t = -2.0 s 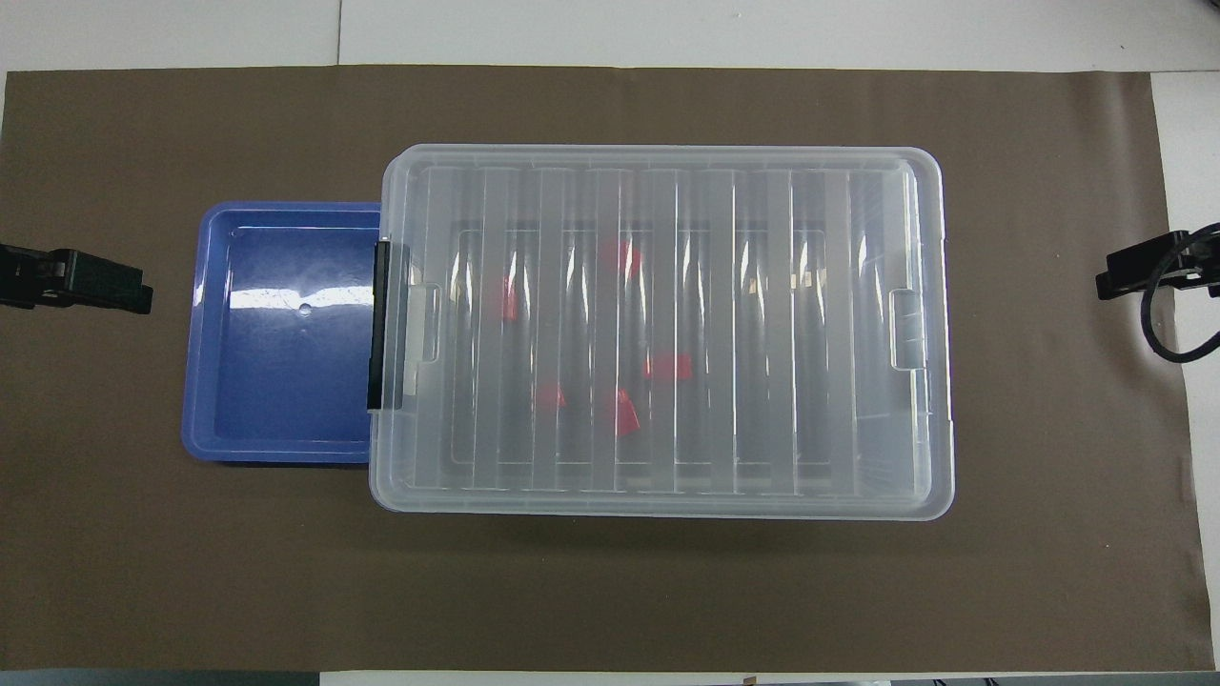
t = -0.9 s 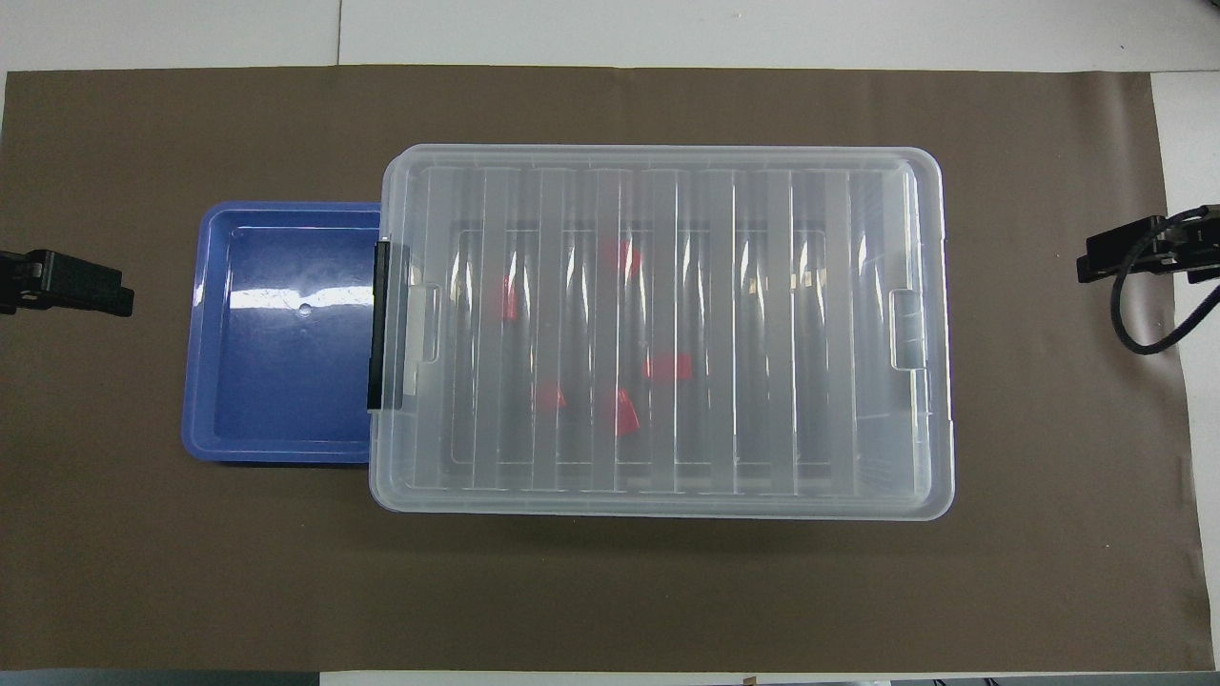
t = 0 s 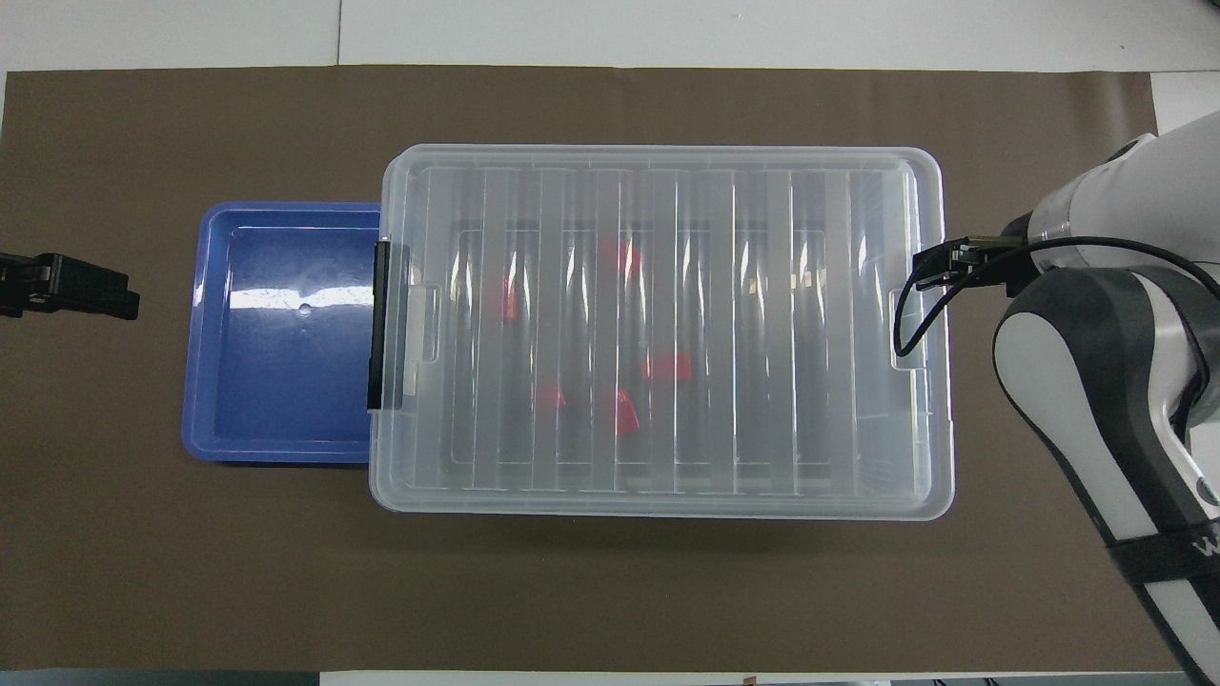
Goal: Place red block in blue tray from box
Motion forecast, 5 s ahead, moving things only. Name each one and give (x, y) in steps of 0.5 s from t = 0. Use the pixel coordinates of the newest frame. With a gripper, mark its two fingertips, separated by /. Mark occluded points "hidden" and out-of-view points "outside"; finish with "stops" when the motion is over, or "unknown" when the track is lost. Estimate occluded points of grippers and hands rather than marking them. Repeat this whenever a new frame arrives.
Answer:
clear plastic box lid: (665, 332) (665, 332) (667, 332) (707, 332) (758, 332) (811, 333) (832, 333) (850, 333) stops
robot's left gripper: (123, 304)/(14, 303) (125, 301)/(16, 300) (126, 300)/(18, 299) (126, 296)/(17, 295) (128, 296)/(19, 295) (129, 297)/(21, 296) (129, 297)/(21, 295) (130, 297)/(21, 295) (148, 296)/(40, 292) (299, 303)/(198, 291) (426, 303)/(335, 294)
robot's right gripper: (1006, 284)/(924, 278) (994, 291)/(914, 285) (1007, 292)/(927, 287) (1046, 286)/(966, 286) (1092, 283)/(1012, 287) (1146, 285)/(1066, 295) (1172, 289)/(1091, 300) (1189, 292)/(1108, 305) (1193, 289)/(1112, 303) (1208, 276)/(1120, 287) (1172, 321)/(1071, 322)

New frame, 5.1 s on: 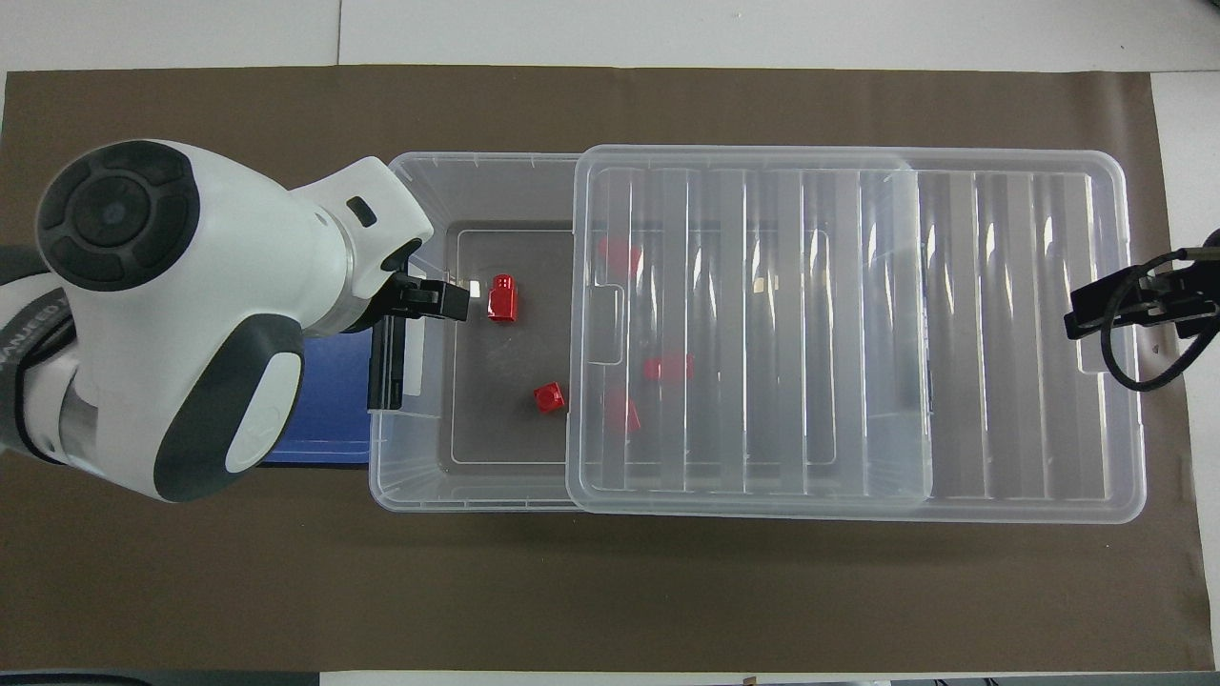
red block: (501, 297) (501, 297) (501, 297) (501, 297) hidden hidden hidden hidden hidden (413, 272) (338, 256)
robot's left gripper: (442, 303)/(353, 293) (503, 301)/(423, 292) (526, 295)/(450, 289) (532, 302)/(461, 297) (538, 304)/(472, 301) (537, 309)/(472, 307) (519, 306)/(484, 307) (513, 304)/(489, 305) (484, 307)/(456, 308) (434, 291)/(405, 293) (352, 270)/(323, 273)
robot's right gripper: (1178, 325)/(1075, 325) (1194, 293)/(1091, 291) (1196, 286)/(1092, 284) (1195, 286)/(1092, 284) (1195, 287)/(1092, 284) (1194, 287)/(1091, 285) (1194, 287)/(1091, 285) (1194, 287)/(1091, 285) (1193, 289)/(1089, 287) (1195, 293)/(1092, 291) (1166, 299)/(1141, 300)

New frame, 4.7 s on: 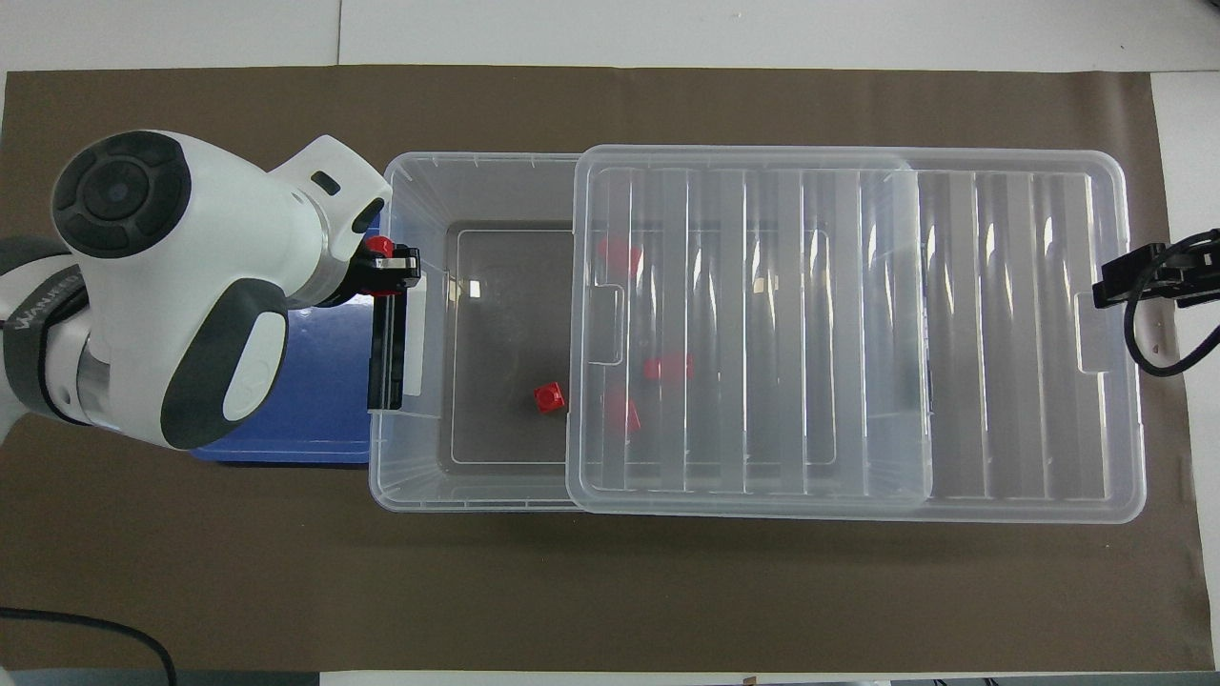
clear plastic box lid: (852, 333) (852, 333) (852, 333) (852, 333) (852, 333) (839, 332) (779, 330) (739, 328) (718, 328) (697, 328) (676, 330)
red block: (377, 259) (317, 254) (288, 266) (296, 282) (296, 288) stops
robot's left gripper: (399, 278)/(369, 282) (329, 269)/(300, 270) (291, 283)/(265, 284) (310, 297)/(286, 297) (310, 298)/(286, 299) (322, 293)/(257, 296) (290, 274)/(215, 276) (223, 252)/(132, 253) (168, 259)/(66, 261) (139, 271)/(31, 272) (103, 281)/outside
robot's right gripper: (1184, 294)/(1101, 293) (1176, 295)/(1175, 295) (1196, 310)/(1195, 310) (1158, 316)/(1158, 316) (1136, 312)/(1135, 312) (1115, 309)/(1114, 309) (1056, 304)/(1055, 304) (1018, 302)/(1018, 302) (1013, 302)/(1013, 302) (977, 302)/(976, 302) (958, 303)/(957, 303)

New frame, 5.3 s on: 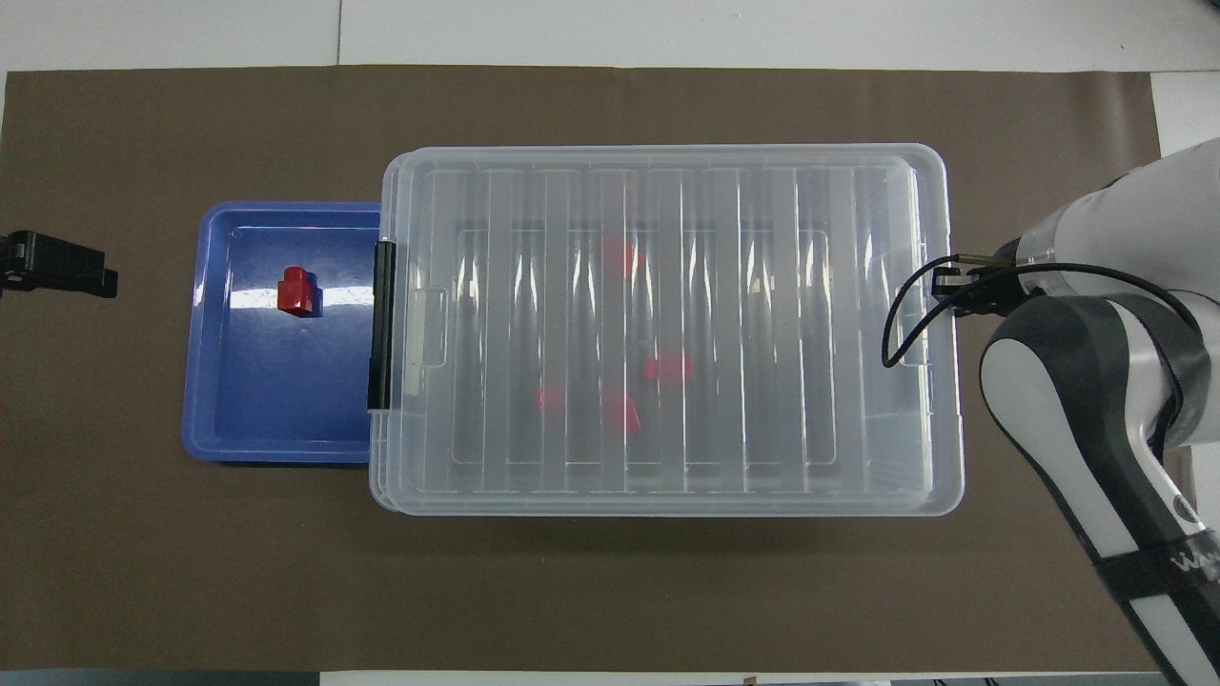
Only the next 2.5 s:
robot's right gripper: (954, 304)/(954, 304) (953, 304)/(953, 304) (997, 297)/(996, 297) (1111, 318)/(1087, 315) (1211, 309)/(1112, 300) (1195, 305)/(1093, 299)

